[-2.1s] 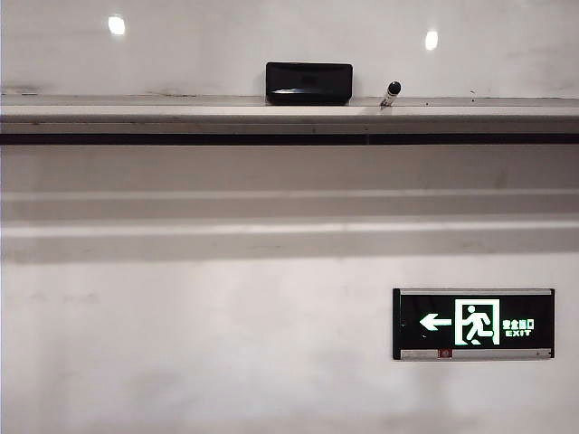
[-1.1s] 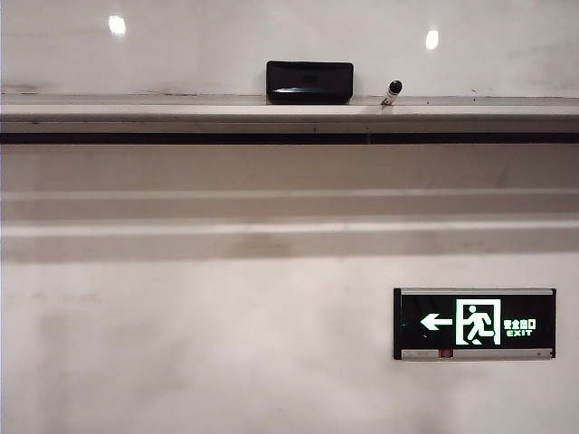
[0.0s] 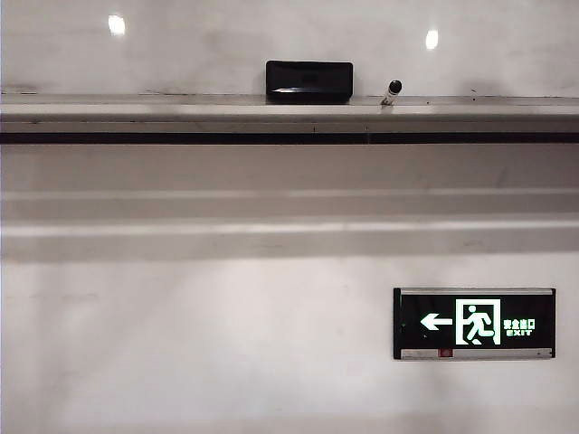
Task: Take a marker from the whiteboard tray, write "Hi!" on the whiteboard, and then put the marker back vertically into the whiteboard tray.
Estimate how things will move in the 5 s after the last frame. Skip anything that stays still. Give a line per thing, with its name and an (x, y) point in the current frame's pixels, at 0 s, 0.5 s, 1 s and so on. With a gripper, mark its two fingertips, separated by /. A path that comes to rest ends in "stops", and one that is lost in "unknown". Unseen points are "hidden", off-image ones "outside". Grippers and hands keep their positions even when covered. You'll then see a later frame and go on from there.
black and white marker: (392, 93) (392, 93) (392, 93) (392, 93) (392, 93) (392, 93) (392, 93) (392, 93) (392, 93) hidden (403, 90)
robot's right gripper: outside outside outside (364, 3)/(434, 22) (356, 46)/(420, 58) (362, 79)/(422, 88) (362, 91)/(417, 97) (374, 90)/(411, 95) (376, 95)/(408, 99) (389, 98)/(400, 99) (393, 91)/(403, 92)

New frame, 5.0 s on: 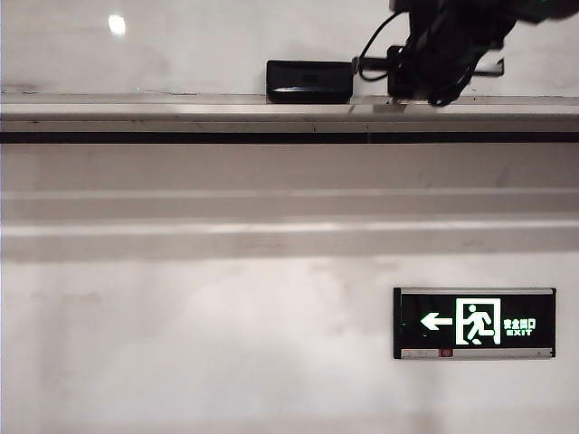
black and white marker: (402, 92) (419, 60) (432, 3) hidden hidden hidden hidden hidden hidden hidden hidden
robot's right gripper: (392, 93)/(402, 94) (414, 54)/(425, 55) outside outside outside outside outside outside outside outside outside

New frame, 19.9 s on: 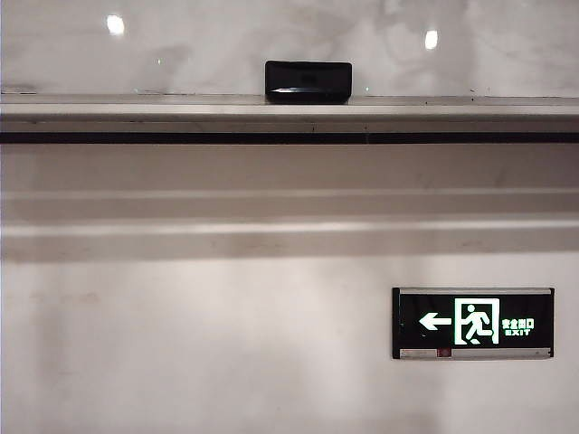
black and white marker: hidden hidden hidden hidden hidden hidden hidden (432, 5) (423, 43) (415, 70) (413, 80)
robot's right gripper: outside outside outside outside outside outside outside outside (416, 51)/(425, 52) (408, 70)/(417, 71) (405, 86)/(414, 87)

